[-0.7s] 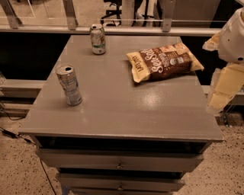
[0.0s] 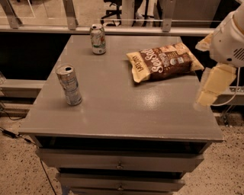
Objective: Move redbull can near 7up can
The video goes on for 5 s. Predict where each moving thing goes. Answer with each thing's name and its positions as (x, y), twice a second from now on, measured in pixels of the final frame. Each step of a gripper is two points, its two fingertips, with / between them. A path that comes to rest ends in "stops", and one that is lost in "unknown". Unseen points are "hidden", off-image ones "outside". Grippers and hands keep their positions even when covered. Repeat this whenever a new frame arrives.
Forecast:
silver and blue Red Bull can: (69, 85) (69, 85) (69, 85) (69, 85) (69, 85) (69, 85) (69, 85) (69, 85) (70, 84) (73, 79) (83, 69)
robot gripper: (198, 106)/(197, 46) (172, 104)/(176, 49) (146, 102)/(154, 52) (127, 101)/(139, 55) (112, 103)/(125, 59) (91, 105)/(105, 63) (72, 104)/(87, 64) (61, 104)/(75, 62) (54, 96)/(66, 65) (55, 85)/(65, 64) (66, 73)/(75, 53)

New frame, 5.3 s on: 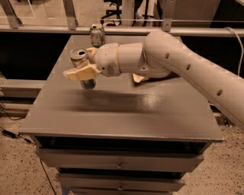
silver and blue Red Bull can: (83, 69) (86, 60) (98, 43) (108, 32) (111, 30) (111, 35) (112, 38) (114, 40) stops
robot gripper: (65, 74)/(75, 53) (69, 65)/(79, 45) (82, 47)/(91, 29) (95, 35)/(103, 19) (99, 32)/(106, 18) (98, 35)/(106, 24) (99, 37)/(107, 28) (101, 39)/(109, 30) (101, 39)/(109, 30) (97, 45)/(114, 26) (102, 46)/(124, 21)

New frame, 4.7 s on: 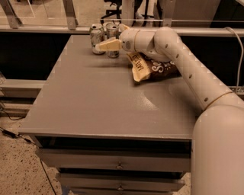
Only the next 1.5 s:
robot gripper: (97, 48)/(118, 25) (105, 46)/(127, 19) (122, 50)/(143, 16) (136, 56)/(155, 15)

